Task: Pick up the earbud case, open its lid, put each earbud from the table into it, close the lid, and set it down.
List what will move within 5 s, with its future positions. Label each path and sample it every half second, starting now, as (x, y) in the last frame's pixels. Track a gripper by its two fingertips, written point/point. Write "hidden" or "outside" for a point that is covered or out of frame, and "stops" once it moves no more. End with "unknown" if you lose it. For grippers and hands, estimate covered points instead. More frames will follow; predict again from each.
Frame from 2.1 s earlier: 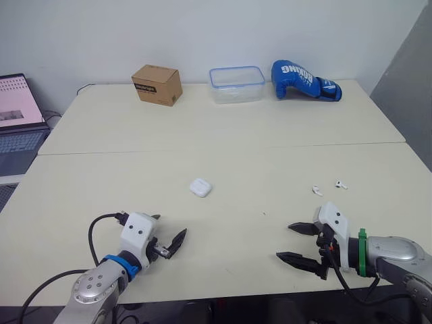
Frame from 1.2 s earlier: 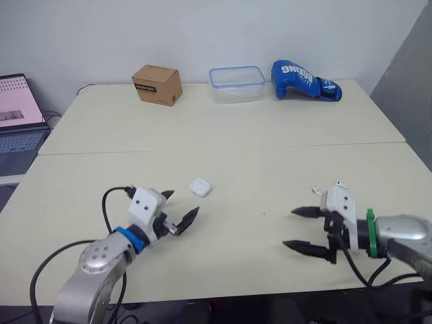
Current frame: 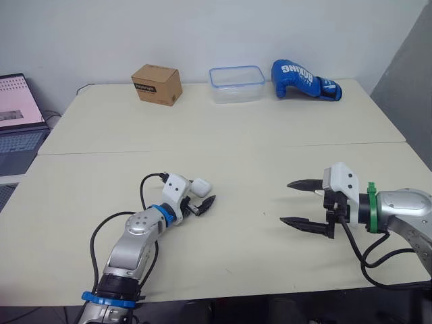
white earbud case: (200, 188) (200, 188) (200, 188) (201, 188) (203, 180) (218, 175) (236, 172) (250, 169) (251, 169) (251, 170) (250, 173)
left gripper: (194, 181)/(216, 195) (196, 180)/(217, 194) (196, 180)/(217, 194) (195, 182)/(213, 192) (198, 173)/(214, 186) (215, 165)/(226, 185) (236, 159)/(240, 186) (253, 153)/(251, 186) (253, 153)/(252, 187) (254, 153)/(255, 187) (251, 151)/(255, 192)
right gripper: (287, 185)/(279, 219) (283, 182)/(275, 214) (279, 178)/(270, 210) (279, 178)/(270, 210) (282, 166)/(271, 197) (270, 166)/(262, 190) (255, 170)/(249, 185) (243, 173)/(239, 182) (243, 173)/(240, 181) (245, 173)/(242, 179) (244, 176)/(241, 182)

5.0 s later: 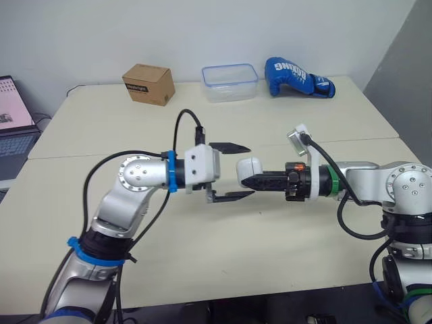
white earbud case: (250, 173) (253, 182) (250, 192) (242, 194) (242, 192) (237, 193) (234, 194) stops
left gripper: (251, 151)/(255, 192) (216, 163)/(224, 192) (222, 179)/(225, 195) (225, 179)/(228, 196) (226, 187)/(226, 207) (232, 183)/(233, 204) (235, 183)/(235, 203) (234, 183)/(234, 204) (235, 179)/(235, 205) (234, 179)/(235, 205) (232, 181)/(234, 201)
right gripper: (244, 176)/(241, 182) (248, 179)/(246, 194) (250, 185)/(246, 201) (243, 187)/(240, 203) (243, 185)/(240, 201) (238, 186)/(235, 202) stops

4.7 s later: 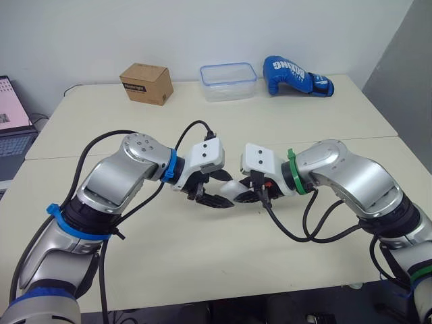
white earbud case: (234, 191) (234, 190) (230, 183) (226, 175) (229, 172) (234, 171) (233, 173) (232, 178) (231, 177) (230, 172) (224, 160)
left gripper: (234, 180)/(235, 205) (232, 181)/(234, 198) (229, 175)/(232, 190) (226, 169)/(229, 182) (229, 166)/(232, 178) (234, 165)/(237, 178) (233, 168)/(237, 181) (232, 173)/(235, 186) (231, 173)/(234, 186) (230, 171)/(234, 183) (224, 159)/(229, 171)
right gripper: (236, 184)/(233, 200) (236, 184)/(233, 200) (242, 175)/(238, 193) (247, 167)/(242, 185) (246, 164)/(239, 182) (240, 164)/(233, 183) (240, 163)/(232, 182) (237, 162)/(231, 179) (237, 156)/(231, 172) (239, 147)/(233, 163) (284, 152)/(276, 166)

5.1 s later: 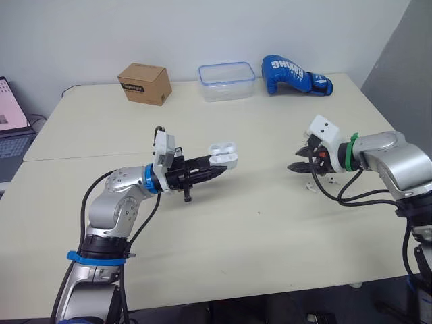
white earbud case: (223, 157) (222, 161) (222, 163) (222, 165) (222, 167) (223, 168) stops
left gripper: (223, 156)/(227, 168) (222, 161)/(227, 173) (222, 163)/(227, 175) (222, 165)/(227, 177) (222, 166)/(227, 179) stops
right gripper: (295, 154)/(287, 167) (308, 173)/(300, 185) (309, 176)/(302, 188) (311, 179)/(303, 190) (311, 189)/(306, 199) (308, 210)/(309, 219) (310, 216)/(312, 227) (311, 216)/(314, 229) stops

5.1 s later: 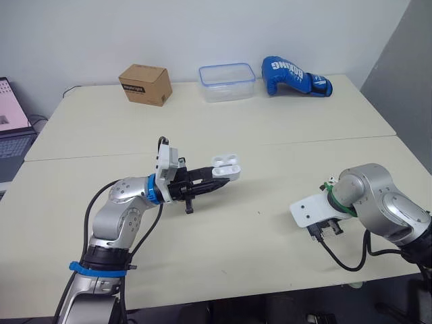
white earbud case: (226, 168) (225, 169) (224, 167) (223, 165) (225, 164) (229, 162) (233, 157) (237, 151) (238, 147) (239, 143) (237, 145)
white earbud: hidden hidden (298, 216) (276, 195) (251, 159) (233, 149) (228, 149) (231, 144) (232, 143) (233, 142) (231, 146)
left gripper: (225, 167)/(230, 180) (225, 168)/(230, 180) (223, 167)/(228, 178) (223, 164)/(227, 175) (225, 163)/(229, 174) (229, 161)/(233, 172) (233, 156)/(237, 167) (236, 150)/(240, 162) (237, 146)/(242, 158) (238, 143)/(243, 156) (236, 146)/(240, 158)
right gripper: (311, 219)/(316, 229) (312, 221)/(315, 227) (300, 215)/(301, 223) (275, 191)/(272, 198) (250, 155)/(244, 161) (233, 146)/(227, 151) (229, 146)/(222, 150) (232, 141)/(225, 145) (237, 137)/(228, 142) (242, 133)/(230, 139) (265, 140)/(251, 149)

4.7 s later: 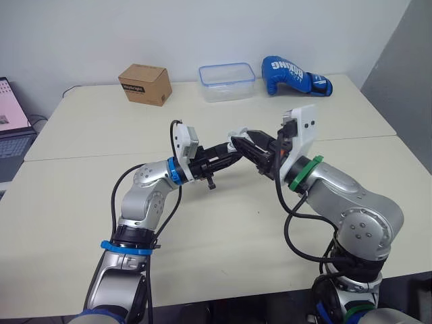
white earbud case: (240, 141) (235, 148) (230, 155) (226, 161) stops
white earbud: (234, 142) (228, 149) (223, 156) (220, 161) stops
white earbud: hidden hidden hidden (333, 181) (333, 181) (333, 181) hidden (322, 198) (317, 201) hidden hidden
left gripper: (238, 142)/(243, 155) (234, 148)/(238, 161) (229, 154)/(234, 167) (226, 160)/(230, 172) stops
right gripper: (244, 132)/(231, 138) (278, 145)/(264, 155) (312, 158)/(296, 172) (338, 170)/(323, 186) (334, 175)/(322, 186) (334, 176)/(325, 186) (331, 181)/(327, 187) (321, 195)/(319, 202) (313, 196)/(313, 207) (314, 197)/(315, 210) (316, 198)/(317, 211)

